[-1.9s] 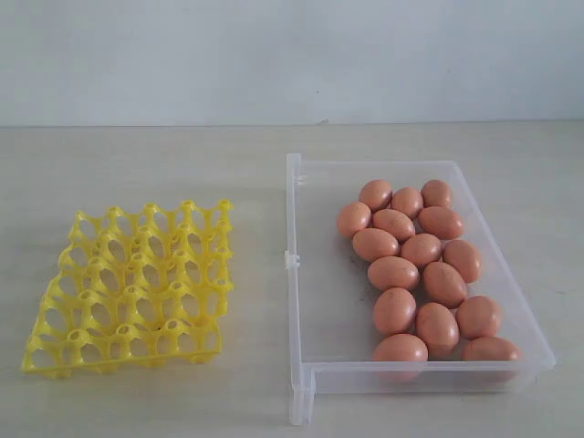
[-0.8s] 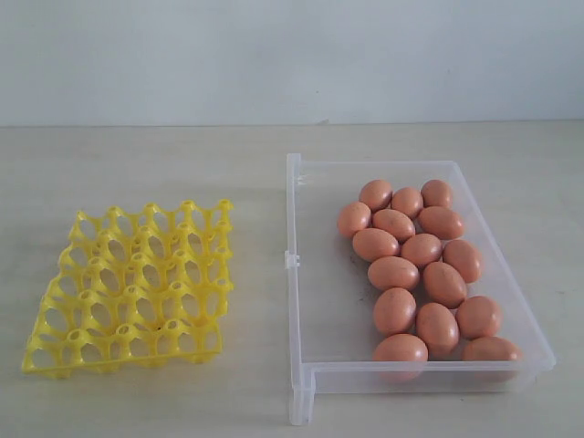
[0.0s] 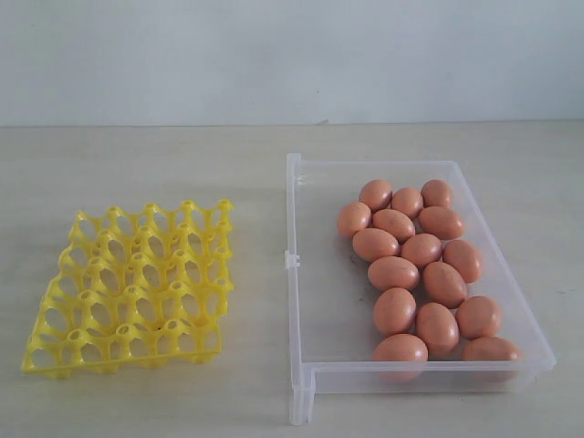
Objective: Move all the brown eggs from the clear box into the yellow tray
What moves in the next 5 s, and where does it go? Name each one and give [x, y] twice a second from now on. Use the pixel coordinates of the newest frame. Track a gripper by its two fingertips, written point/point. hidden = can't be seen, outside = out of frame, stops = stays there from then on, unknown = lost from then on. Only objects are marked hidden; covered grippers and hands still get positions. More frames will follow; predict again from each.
robot's right gripper: outside outside outside outside outside outside outside outside [413, 180]/[413, 180] [341, 244]/[341, 243] [327, 248]/[349, 214]

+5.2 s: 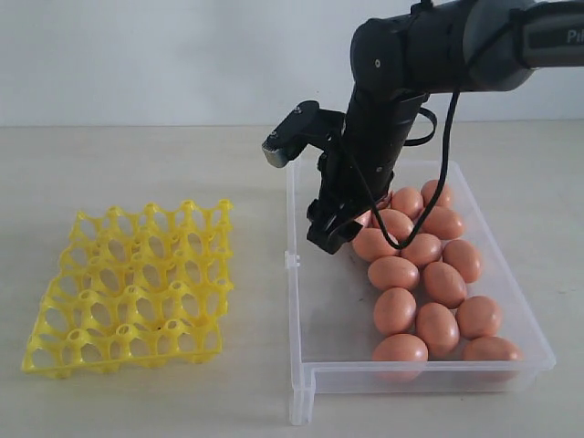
brown egg: [375, 245] [375, 245] [377, 248] [378, 250] [368, 235] [292, 153] [142, 101] [137, 163] [92, 202] [85, 205] [87, 212]
brown egg: [354, 220] [354, 220] [353, 221] [352, 222] [346, 216] [325, 203] [323, 214] hidden hidden [335, 199] [334, 200]
robot's right gripper: [326, 246]/[349, 211] [336, 243]/[357, 206] [355, 267]/[370, 228] [363, 277]/[375, 238] [357, 263]/[371, 237] [270, 122]/[298, 104] [83, 85]/[127, 71] [111, 169]/[137, 152] [52, 211]/[79, 191] [63, 210]/[90, 192] [64, 210]/[90, 191]

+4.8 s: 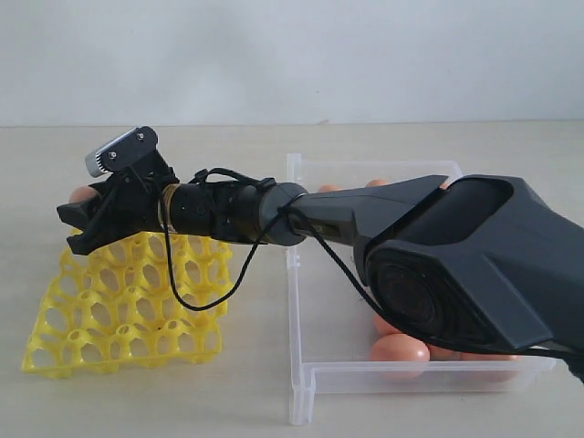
brown egg: [87, 205] [87, 223] stops
robot's right gripper: [63, 209]/[90, 191] [61, 212]/[92, 190] [41, 180]/[74, 159] [28, 123]/[28, 123] [113, 163]/[113, 163] [334, 141]/[334, 140] [445, 200]/[445, 200] [402, 234]/[402, 234] [377, 280]/[392, 244] [379, 296]/[386, 256] [380, 301]/[386, 262]

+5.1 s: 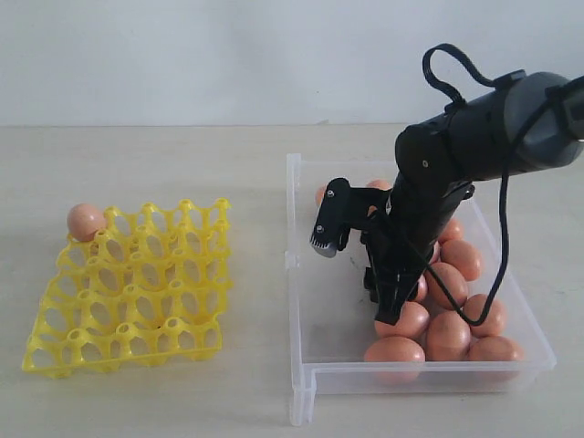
brown egg: [402, 286] [404, 286] [382, 269] [371, 247] [373, 245] [380, 254] [380, 253] [379, 252] [376, 250] [372, 245] [352, 197]
robot's right gripper: [379, 303]/[385, 264] [379, 299]/[386, 267] [356, 274]/[371, 247] [341, 224]/[343, 222] [348, 235]/[353, 228] [347, 245]/[368, 219] [371, 254]/[403, 239] [360, 260]/[393, 249] [354, 239]/[386, 228] [353, 250]/[383, 240] [335, 215]/[366, 206]

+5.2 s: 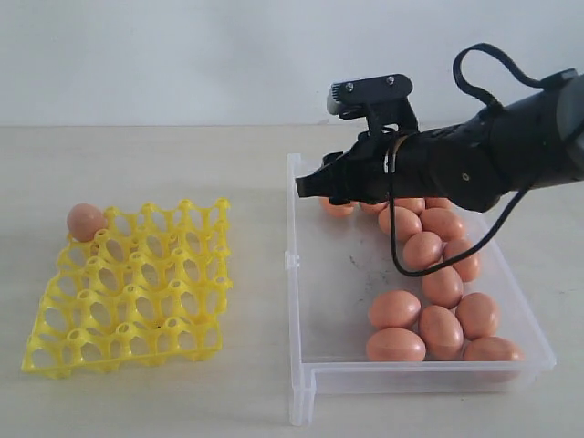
brown egg: [344, 178] [283, 149] [231, 136] [175, 151] [140, 162] [131, 169] [129, 175] [136, 177] [134, 189] [118, 197] [115, 206]
robot's right gripper: [318, 180]/[349, 172] [247, 145]/[280, 133] [208, 138]/[240, 121] [120, 163]/[146, 146] [112, 163]/[138, 145] [91, 165]/[118, 145] [108, 189]/[134, 171] [111, 180]/[138, 163] [110, 189]/[136, 174] [96, 191]/[121, 173] [98, 208]/[123, 191]

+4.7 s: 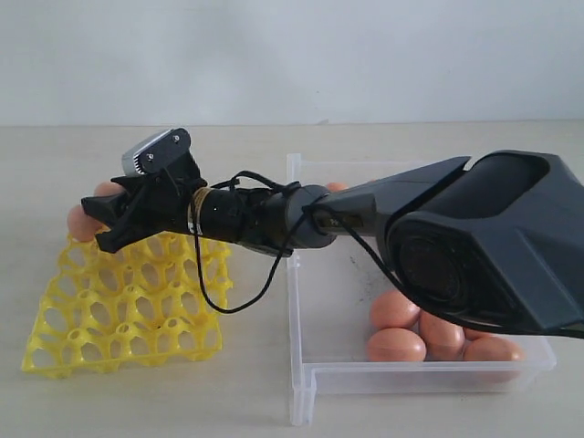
brown egg: [110, 201] [118, 209] [123, 217] stops
robot's right gripper: [88, 202]/[114, 184] [95, 209]/[121, 192] [93, 206]/[124, 188] [56, 147]/[85, 132] [41, 170]/[42, 170] [91, 199]/[92, 199] [376, 189]/[377, 189] [458, 221]/[458, 221] [379, 222]/[413, 202] [375, 231]/[405, 208] [380, 243]/[407, 217]

